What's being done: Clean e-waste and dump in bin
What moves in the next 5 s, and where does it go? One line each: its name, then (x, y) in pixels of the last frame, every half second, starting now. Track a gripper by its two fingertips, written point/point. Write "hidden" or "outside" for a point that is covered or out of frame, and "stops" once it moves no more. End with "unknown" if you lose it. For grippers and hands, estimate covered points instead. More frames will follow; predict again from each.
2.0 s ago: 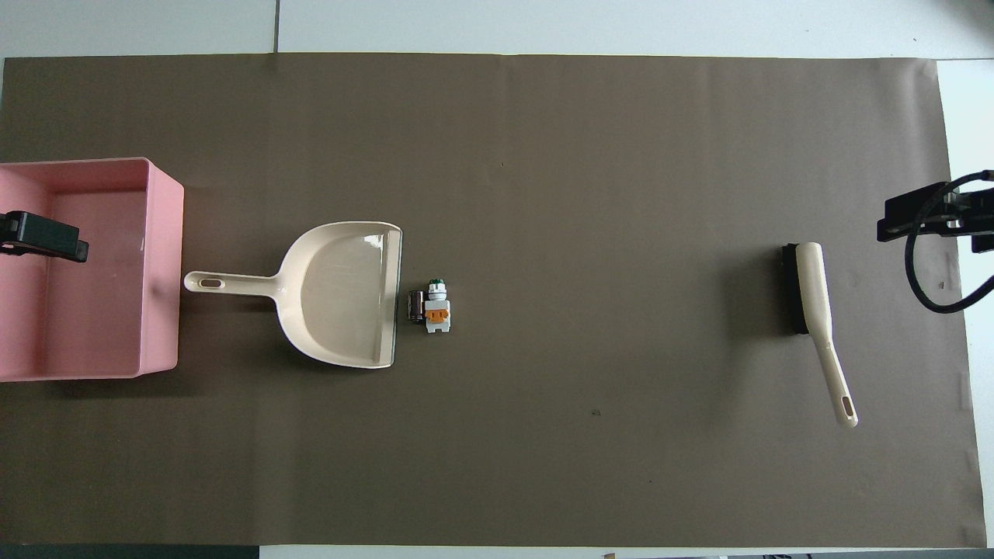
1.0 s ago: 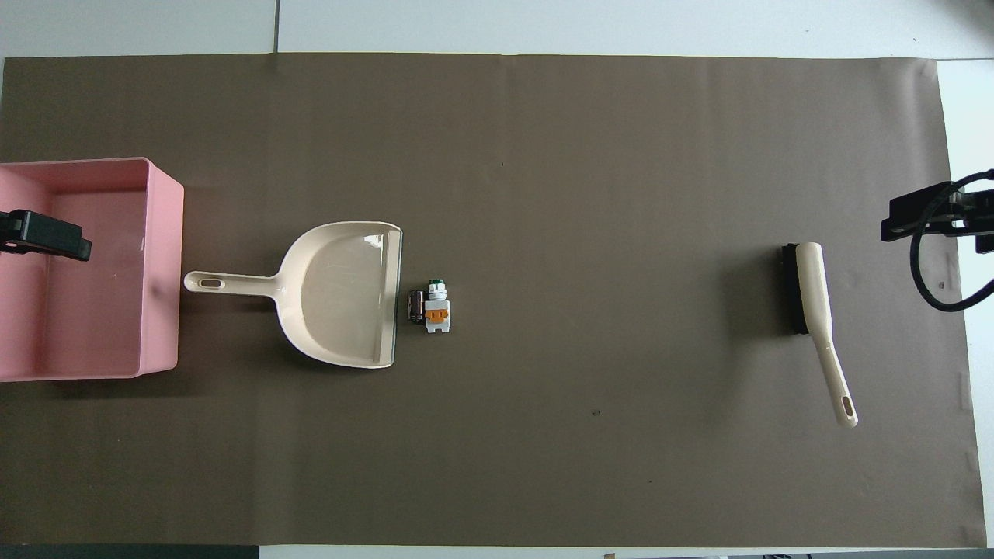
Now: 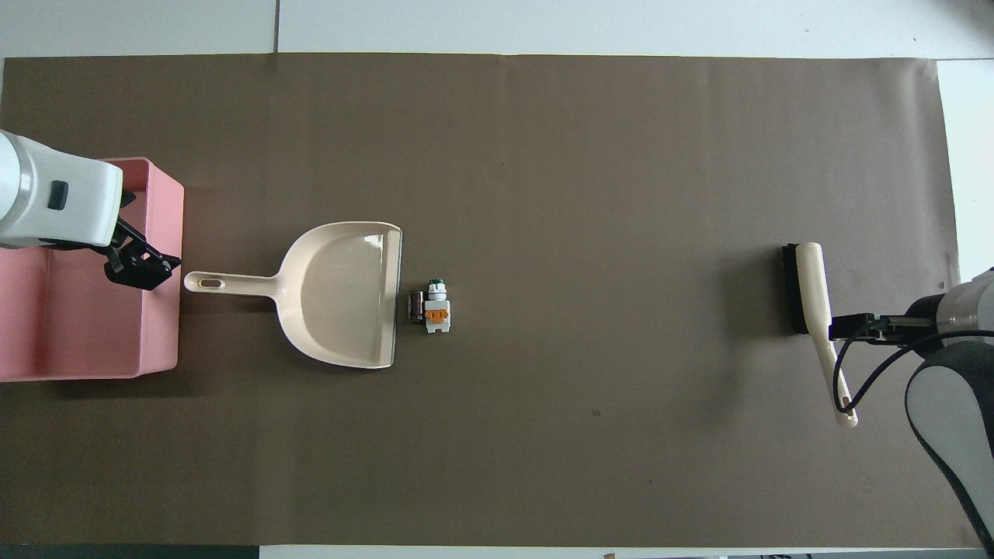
beige dustpan: (323, 292) (323, 292) (323, 292) (323, 292) (323, 292) (318, 284) (284, 274) (314, 290) (333, 298) (338, 302) (341, 304)
beige hand brush: (817, 318) (817, 318) (817, 318) (817, 318) (819, 315) (783, 285) (690, 277) (577, 297) (514, 335) (443, 345) (374, 346)
black cylindrical capacitor: (416, 306) (416, 306) (416, 306) (416, 306) (416, 306) (416, 306) (416, 306) (416, 306) (416, 306) (386, 306) (330, 302)
white push-button switch: (438, 307) (438, 307) (438, 307) (438, 307) (438, 307) (438, 307) (438, 307) (438, 307) (438, 307) (415, 309) (361, 316)
robot's left gripper: (163, 259)/(119, 200) (210, 291)/(201, 227) (243, 301)/(241, 244) (247, 304)/(247, 251) (248, 301)/(248, 264) (246, 292)/(246, 273) (195, 275)/(196, 254) (238, 288)/(241, 268) (258, 298)/(260, 279) (262, 304)/(265, 285) (264, 303)/(267, 284)
robot's right gripper: (899, 337)/(834, 331) (869, 357)/(811, 351) (860, 362)/(804, 356) (843, 363)/(810, 359) (830, 359)/(814, 357) (790, 331)/(771, 329) (700, 325)/(681, 323) (579, 344)/(562, 345) (527, 383)/(512, 385) (454, 383)/(438, 384) (373, 392)/(357, 391)

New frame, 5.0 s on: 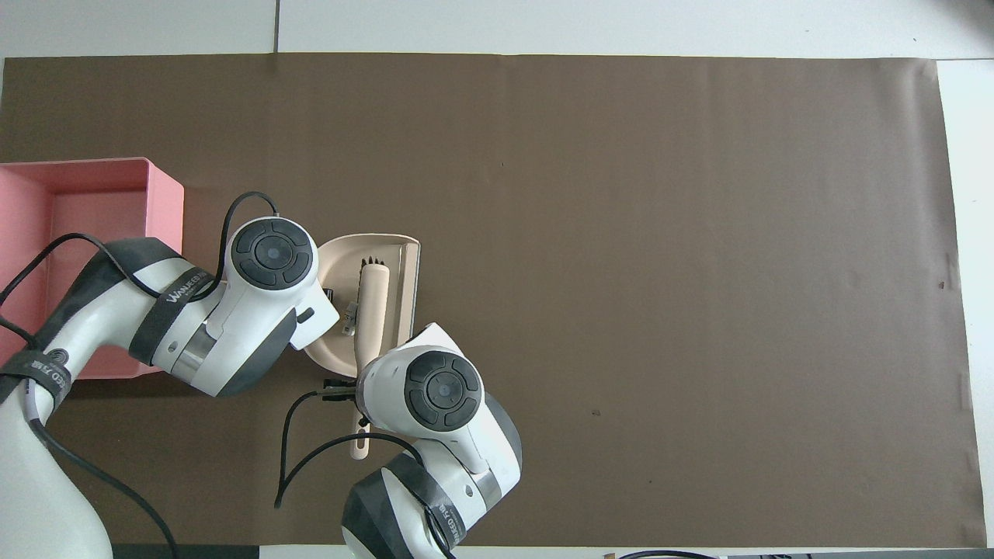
beige dustpan: (342, 304) (335, 300) (275, 275) (163, 234) (48, 229) (13, 240) (19, 255) (21, 261) (79, 250) (242, 282) (310, 300)
beige hand brush: (368, 346) (442, 337) (585, 308) (739, 280) (815, 294) (834, 308) (832, 315) stops
black cylindrical capacitor: (325, 301) (314, 298) (254, 277) (145, 241) (31, 234) hidden (59, 274) (124, 300) (121, 293) hidden hidden
white push-button switch: (356, 317) (350, 309) (293, 283) (184, 243) (67, 238) (13, 253) (57, 269) hidden hidden hidden hidden
robot's left gripper: (265, 303)/(267, 283) (262, 300)/(265, 281) (210, 283)/(214, 262) (66, 248)/(65, 224) outside outside outside outside outside (154, 286)/(157, 264) (232, 304)/(234, 284)
robot's right gripper: (372, 390)/(356, 390) (411, 394)/(393, 393) (589, 360)/(570, 357) (758, 324)/(740, 323) (831, 341)/(815, 341) (847, 353)/(832, 353) (853, 356)/(834, 357) (869, 355)/(826, 357) (942, 308)/(878, 309) (987, 260)/(906, 253) outside/(939, 245)

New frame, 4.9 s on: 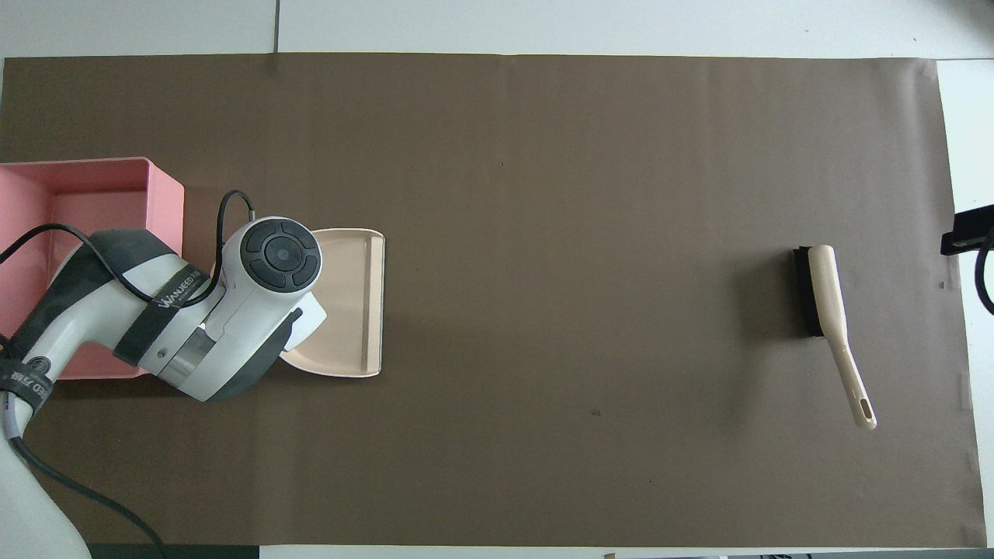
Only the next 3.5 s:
beige dustpan: (306, 300) (326, 301) stops
robot's left gripper: (227, 305)/(228, 284) (248, 302)/(250, 279) (225, 305)/(214, 246) (190, 302)/(136, 266) (111, 267)/(40, 257) (48, 245)/outside (68, 253)/outside (70, 251)/outside
robot's right gripper: outside/(951, 243) outside/(918, 247) outside/(917, 249) outside/(905, 251) outside/(907, 249) stops

